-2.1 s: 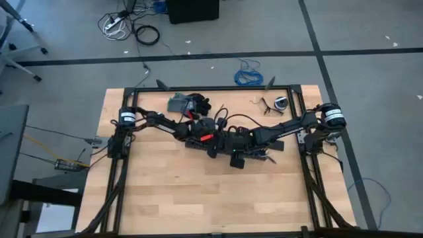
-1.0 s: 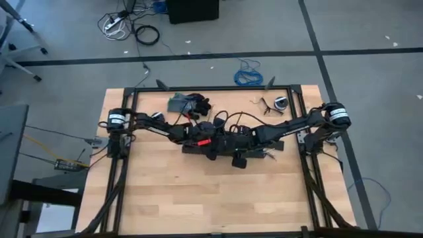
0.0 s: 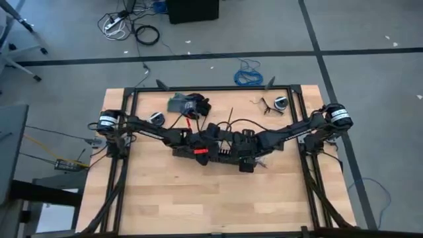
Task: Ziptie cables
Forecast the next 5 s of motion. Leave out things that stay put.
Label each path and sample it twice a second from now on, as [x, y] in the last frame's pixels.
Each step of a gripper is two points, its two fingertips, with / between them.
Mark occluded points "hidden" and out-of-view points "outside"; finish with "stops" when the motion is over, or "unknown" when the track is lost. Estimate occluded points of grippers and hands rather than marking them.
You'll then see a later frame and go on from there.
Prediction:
black zip tie: [227, 129] [225, 135] [224, 136] [224, 137] [224, 136] [225, 135] [225, 134] [225, 134] [222, 141] stops
left gripper: [213, 147]/[213, 149] [214, 142]/[214, 151] [209, 138]/[209, 148] [201, 136]/[201, 147] [204, 137]/[204, 148] [206, 138]/[207, 148] [209, 138]/[210, 148] [213, 138]/[215, 147] [212, 139]/[216, 147] [211, 143]/[213, 149] [209, 146]/[210, 151]
right gripper: [230, 145]/[230, 152] [225, 147]/[224, 157] [227, 148]/[226, 158] [228, 144]/[228, 153] [225, 144]/[225, 153] [223, 145]/[222, 152] [221, 145]/[220, 152] [220, 147]/[220, 153] stops

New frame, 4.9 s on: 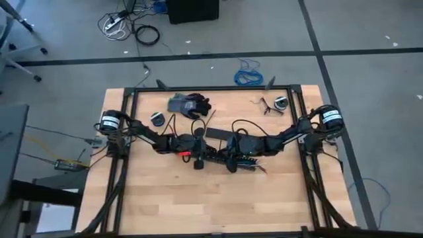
black zip tie: [221, 142] [222, 141] [222, 141] [222, 141] [223, 141] [223, 141] [224, 141] [224, 141] [226, 135] stops
right gripper: [219, 150]/[219, 153] [219, 150]/[219, 153] [220, 150]/[220, 153] [221, 150]/[221, 153] [220, 147]/[220, 150] [220, 146]/[220, 149] [221, 147]/[221, 149] [221, 148]/[221, 150] [222, 145]/[222, 148] [222, 142]/[222, 144] [221, 140]/[221, 143]

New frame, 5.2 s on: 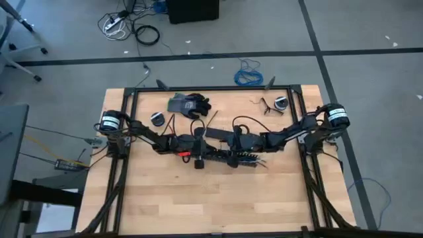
black zip tie: [225, 135] [228, 128] [225, 126] [225, 126] [226, 126] [226, 127] [225, 127] [223, 130] [222, 135] [222, 139] [228, 136]
left gripper: [209, 147]/[210, 150] [211, 145]/[211, 148] [212, 143]/[213, 147] [214, 142]/[213, 146] [211, 138]/[209, 147] stops
right gripper: [221, 140]/[221, 142] [223, 138]/[223, 141] [223, 139]/[223, 141] [223, 139]/[223, 141] [223, 139]/[223, 141] [219, 141]/[219, 143] [219, 143]/[219, 145] [218, 144]/[218, 146] [214, 145]/[214, 148] [215, 145]/[215, 148] [219, 142]/[219, 145]

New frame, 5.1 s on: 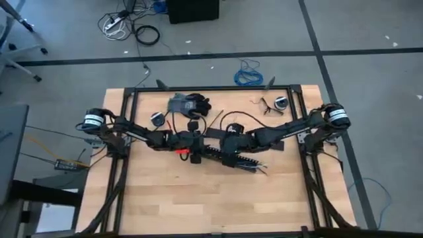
black zip tie: [209, 128] [209, 128] [209, 128] [215, 131] stops
black zip tie: [229, 135] [229, 133] [229, 132] [231, 138] [235, 141] [237, 143] stops
left gripper: [210, 137]/[210, 146] [210, 137]/[210, 146] [210, 137]/[210, 146] [210, 137]/[211, 146] [210, 137]/[211, 145] [210, 137]/[211, 145] [210, 137]/[211, 145] [209, 136]/[211, 144] [208, 135]/[211, 143] [206, 133]/[210, 142] [201, 133]/[205, 141]
right gripper: [219, 141]/[219, 144] [218, 141]/[218, 144] [216, 140]/[216, 143] [214, 145]/[214, 149] [216, 146]/[216, 151] [219, 134]/[218, 143] [222, 142]/[221, 151] [225, 150]/[224, 158] [227, 148]/[226, 157] [229, 145]/[228, 156] [234, 141]/[233, 151]

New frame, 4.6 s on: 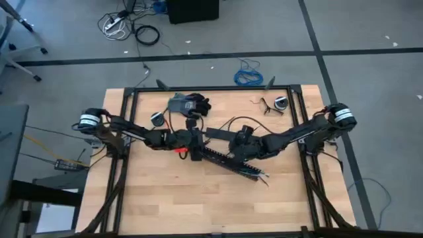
black zip tie: [218, 132] [218, 132] [218, 132] [218, 132] [218, 132] [218, 132] [218, 132] [218, 132] [217, 132] [208, 131] [199, 136]
black zip tie: [239, 144] [239, 144] [239, 144] [239, 144] [239, 144] [239, 144] [239, 144] [239, 144] [239, 144] [233, 135] [226, 134]
left gripper: [206, 133]/[210, 141] [200, 133]/[204, 141] [194, 133]/[197, 141] [188, 134]/[190, 141] [188, 136]/[190, 143] [188, 138]/[189, 145] [187, 140]/[186, 148] [188, 143]/[187, 150] [191, 145]/[189, 151] [190, 151]/[189, 155] [185, 158]/[185, 163]
right gripper: [229, 144]/[228, 155] [235, 140]/[234, 151] [241, 136]/[241, 146] [247, 132]/[247, 141] [247, 134]/[247, 142] [247, 135]/[247, 143] [246, 127]/[246, 135] [242, 121]/[240, 127] [240, 119]/[239, 126] [240, 122]/[240, 127] [247, 125]/[248, 130]

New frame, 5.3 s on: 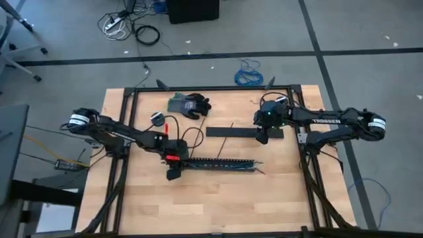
left gripper: [183, 160]/[182, 165] [198, 145]/[196, 154] [204, 136]/[203, 146] [203, 127]/[203, 136] [202, 124]/[202, 133] [203, 122]/[203, 131] [204, 121]/[205, 130] [205, 120]/[207, 129] [206, 119]/[208, 128] stops
right gripper: [253, 124]/[255, 133] [254, 124]/[255, 134] [246, 127]/[247, 135] [245, 126]/[247, 133] [238, 126]/[241, 133] [239, 122]/[245, 132] [236, 123]/[243, 133] [234, 121]/[238, 132] [232, 118]/[233, 130] [233, 118]/[232, 130] [235, 120]/[234, 132]

